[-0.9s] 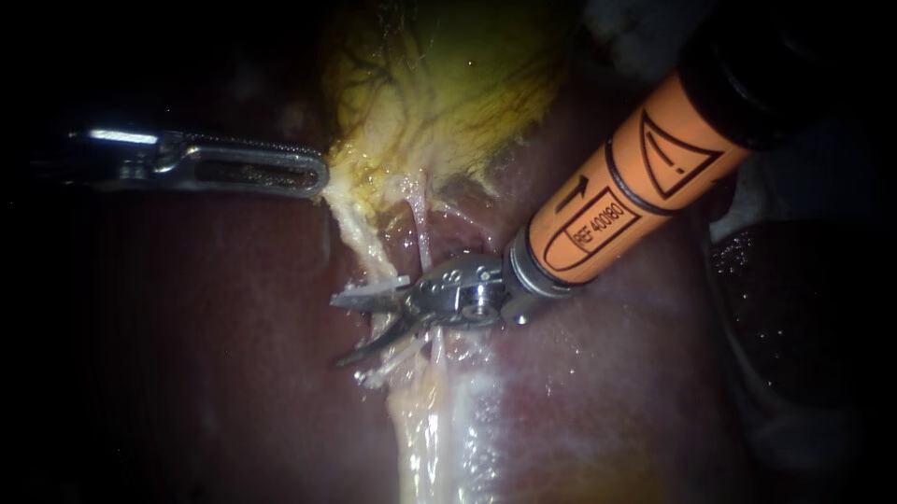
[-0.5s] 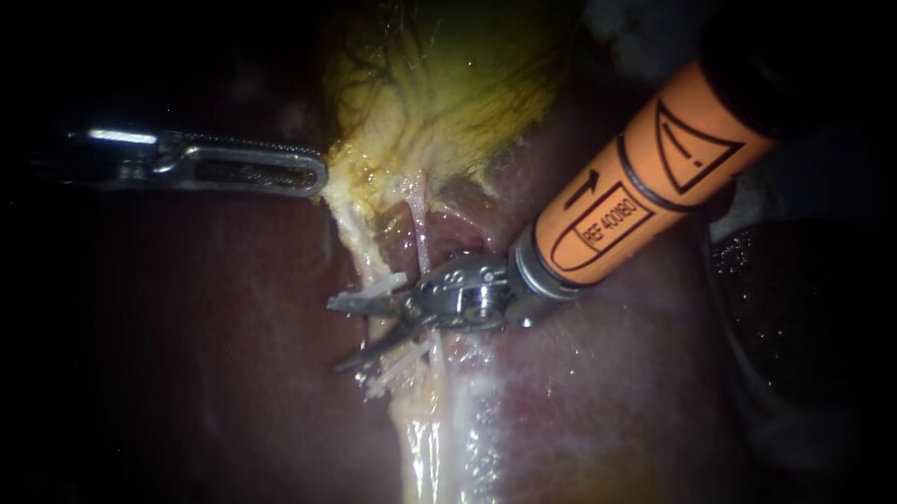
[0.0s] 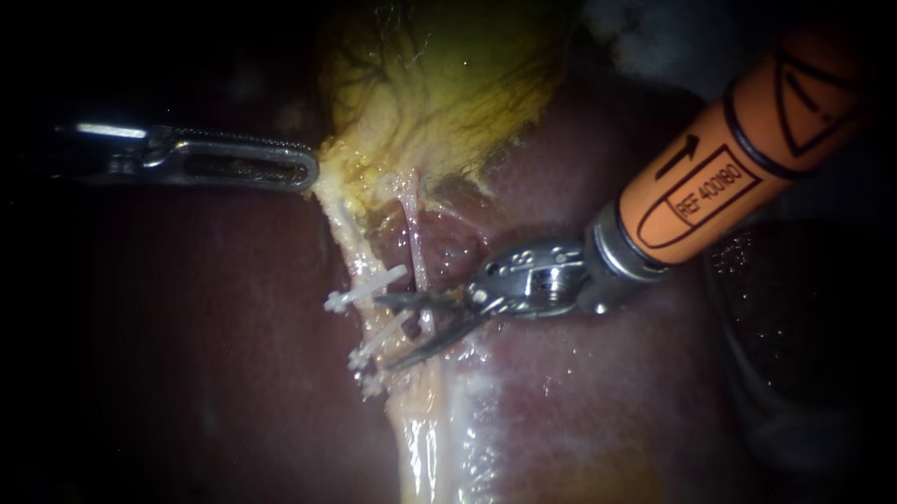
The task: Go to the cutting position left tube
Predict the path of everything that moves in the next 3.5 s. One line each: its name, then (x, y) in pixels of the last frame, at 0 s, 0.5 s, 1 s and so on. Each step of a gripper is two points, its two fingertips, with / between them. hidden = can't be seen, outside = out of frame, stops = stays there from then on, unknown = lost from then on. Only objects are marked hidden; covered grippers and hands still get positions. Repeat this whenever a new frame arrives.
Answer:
right gripper: (374, 298)/(385, 370) (401, 286)/(412, 347) (404, 286)/(417, 336) (395, 286)/(403, 325) (370, 294)/(372, 323) (338, 308)/(347, 337) (306, 322)/(328, 356) (287, 330)/(317, 368)

